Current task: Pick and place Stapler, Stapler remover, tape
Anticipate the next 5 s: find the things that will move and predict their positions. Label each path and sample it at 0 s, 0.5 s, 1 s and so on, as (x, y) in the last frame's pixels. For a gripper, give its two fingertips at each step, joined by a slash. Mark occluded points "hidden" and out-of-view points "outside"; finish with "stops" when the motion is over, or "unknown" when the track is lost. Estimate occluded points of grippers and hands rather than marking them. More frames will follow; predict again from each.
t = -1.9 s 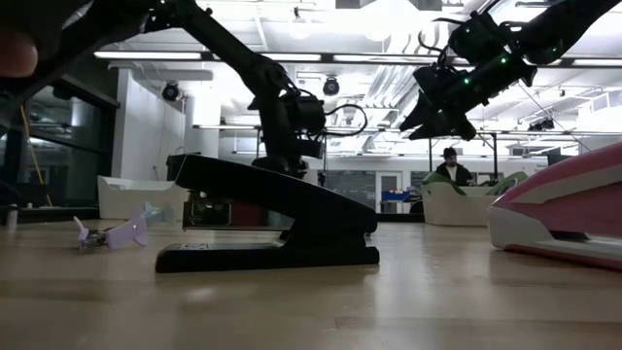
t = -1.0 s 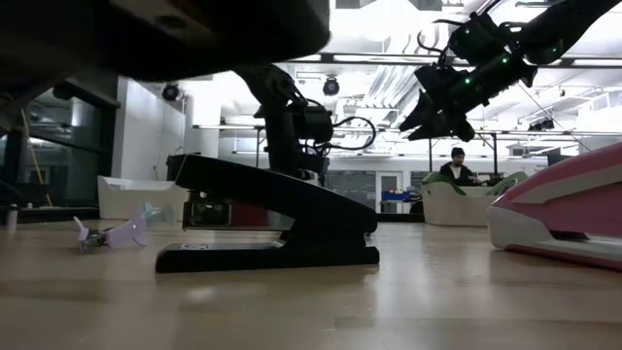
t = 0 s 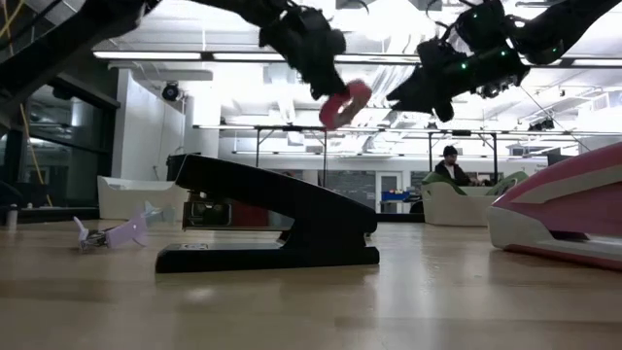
red tape roll: (345, 105) (363, 59) (368, 49) (368, 50) (368, 49) (368, 49) (369, 51) (371, 63) (382, 78) (421, 102) (461, 123)
robot's left gripper: (348, 97)/(347, 94) (368, 36)/(366, 31) (370, 32)/(368, 27) (370, 33)/(368, 27) (369, 32)/(368, 27) (369, 30)/(367, 24) (370, 34)/(367, 22) (364, 53)/(363, 34) (335, 70)/(337, 53) (310, 83)/(313, 69) (310, 84)/(313, 69)
robot's right gripper: (386, 97)/(390, 106) (383, 68)/(388, 76) (384, 62)/(389, 71) (382, 54)/(390, 69) (367, 58)/(378, 71) (370, 61)/(376, 68) (372, 63)/(375, 66) (376, 76)/(379, 79) (390, 89)/(395, 91) (438, 118)/(445, 119) (478, 133)/(486, 136)

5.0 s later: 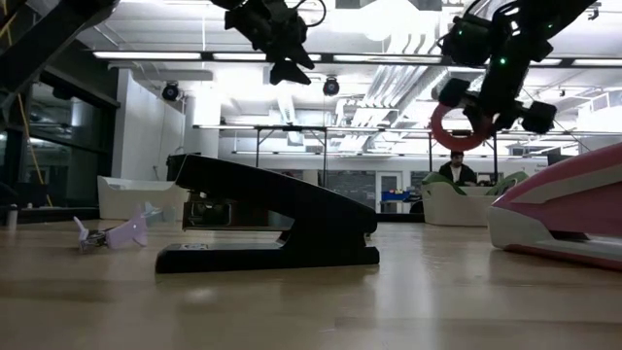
red tape roll: (461, 123) (472, 146) (481, 164) (482, 174) (483, 182) stops
robot's right gripper: (478, 133)/(486, 136) (490, 159)/(497, 162) (503, 175)/(511, 178) (491, 172)/(512, 181) (493, 172)/(517, 177) (488, 156)/(513, 160) (473, 138)/(496, 140) (441, 138)/(459, 142) (443, 145)/(457, 151) (471, 157)/(480, 160) (500, 165)/(514, 169)

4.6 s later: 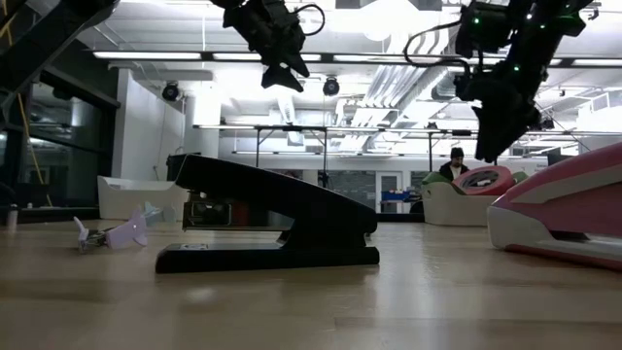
black staple remover: hidden hidden hidden hidden hidden hidden (426, 137) (377, 52) (374, 31) stops
robot's left gripper: (302, 92)/(308, 78) (302, 91)/(308, 78) (302, 91)/(308, 77) (302, 91)/(308, 77) (302, 91)/(308, 77) (302, 91)/(308, 77) (304, 89)/(310, 74) (337, 55)/(337, 37) (367, 33)/(367, 16) (372, 28)/(373, 9) (379, 26)/(379, 8)
robot's right gripper: (479, 160)/(488, 163) (499, 167)/(516, 172) (501, 202)/(520, 202) (501, 218)/(517, 217) (509, 218)/(518, 217) (496, 207)/(505, 207) (411, 122)/(419, 130) (377, 44)/(381, 55) (375, 22)/(378, 34) (375, 19)/(378, 31) (375, 17)/(378, 29)

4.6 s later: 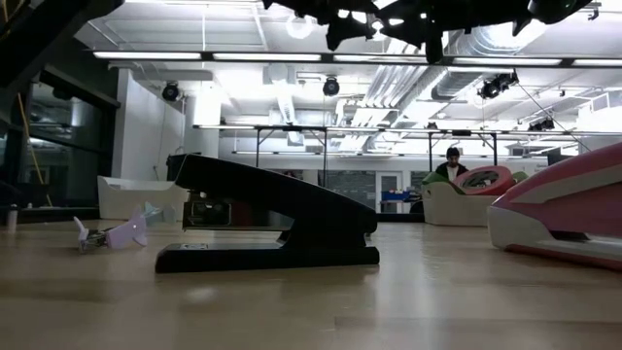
black staple remover: (374, 26) (374, 26) (374, 27) (361, 43) (315, 80) (253, 110) (218, 145) (187, 165) hidden hidden hidden
robot's left gripper: (374, 29)/(375, 10) (378, 25)/(379, 11) (376, 22)/(376, 19) (370, 36)/(371, 34) (318, 81)/(319, 80) (256, 110)/(257, 110) (221, 147)/(223, 146) (187, 165)/(189, 165) (180, 182)/(182, 182) (179, 183)/(183, 183) (177, 173)/(186, 173)
robot's right gripper: (375, 16)/(378, 28) (375, 18)/(378, 30) (375, 21)/(378, 33) (375, 22)/(379, 37) (387, 13)/(392, 30) (391, 27)/(398, 42) (392, 36)/(400, 51) (393, 38)/(400, 52) stops

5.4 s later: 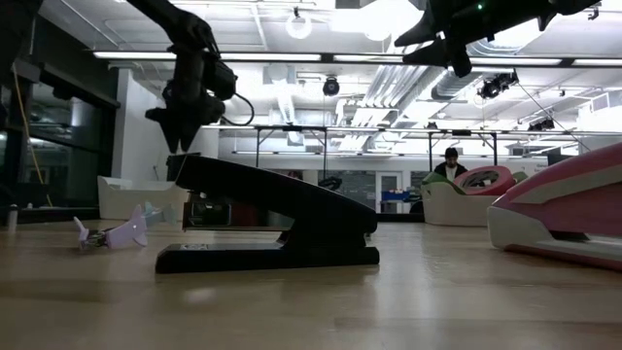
light blue staple remover: (157, 215) (157, 215) (157, 215) (157, 215) (157, 215) (157, 215) (157, 215) (157, 215) (155, 210) (154, 205) (152, 200)
robot's left gripper: (172, 153)/(182, 152) (167, 145)/(180, 144) (170, 138)/(189, 140) (149, 144)/(174, 144) (124, 171)/(154, 172) (125, 196)/(155, 199) (133, 219)/(162, 220) (148, 215)/(174, 218) (149, 217)/(171, 219) (155, 218)/(163, 218) (154, 203)/(162, 204)

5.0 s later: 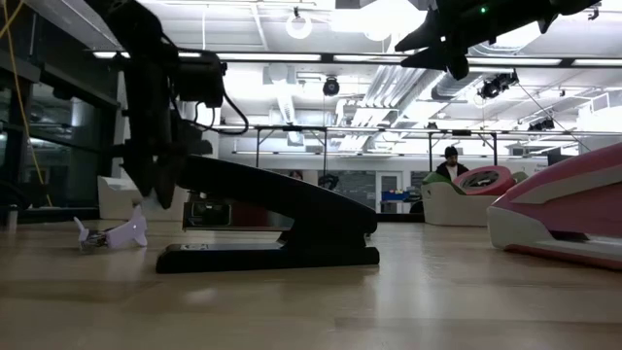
light blue staple remover: (152, 200) (159, 178) (167, 166) (165, 165) (164, 166) (166, 176) (167, 186) hidden hidden hidden hidden
robot's left gripper: (154, 203)/(162, 204) (160, 179)/(168, 180) (168, 168)/(178, 170) (161, 169)/(170, 170) (165, 169)/(174, 169) (165, 182)/(173, 182) (163, 197)/(172, 197) (161, 197)/(176, 198) (169, 178)/(183, 179) (199, 169)/(211, 165) (208, 161)/(218, 155)

